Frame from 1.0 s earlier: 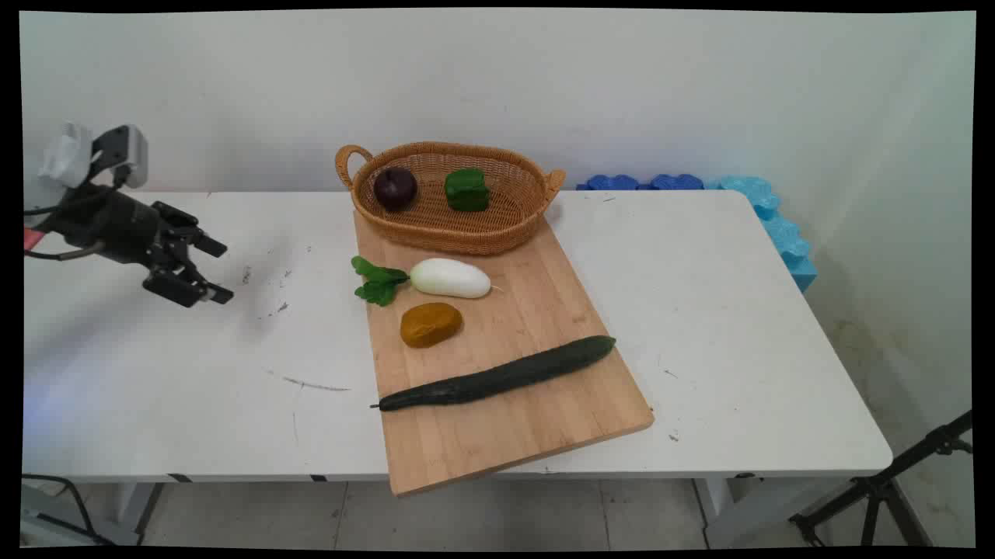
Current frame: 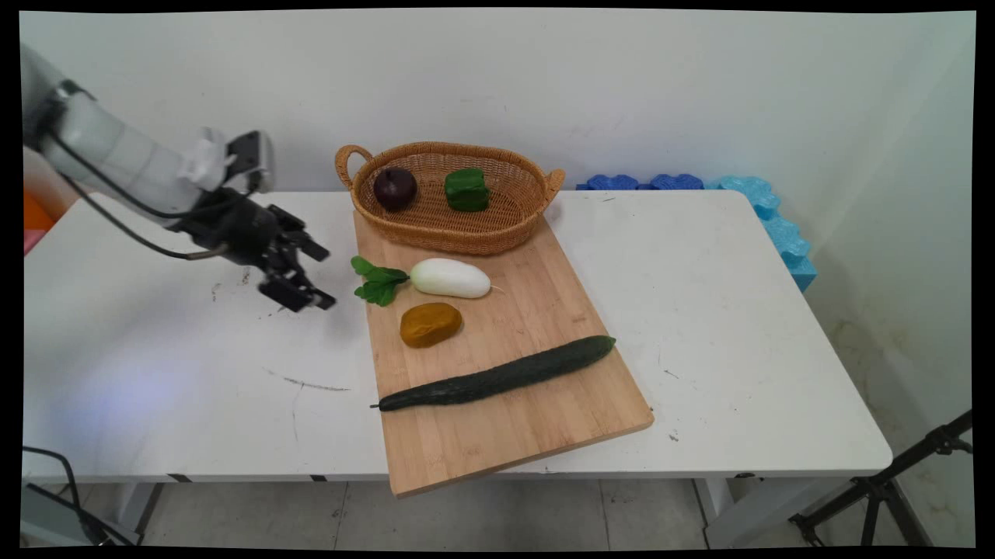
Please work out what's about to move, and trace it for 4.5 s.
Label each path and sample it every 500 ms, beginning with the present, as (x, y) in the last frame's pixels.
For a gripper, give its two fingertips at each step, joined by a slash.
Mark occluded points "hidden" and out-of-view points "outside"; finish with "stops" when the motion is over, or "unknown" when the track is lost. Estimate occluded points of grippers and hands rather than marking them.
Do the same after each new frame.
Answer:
yellow-brown potato: (431, 325) (431, 325) (431, 325) (434, 321) (442, 310) (462, 269) (480, 213) (488, 189) (493, 196) (497, 203)
robot gripper: (333, 303)/(326, 255) (376, 319)/(369, 271) (419, 335)/(411, 288) (433, 336)/(425, 297) (446, 327)/(437, 295) (469, 287)/(458, 254) (488, 233)/(477, 201) (496, 206)/(487, 177) (500, 214)/(491, 185) (505, 222)/(496, 194)

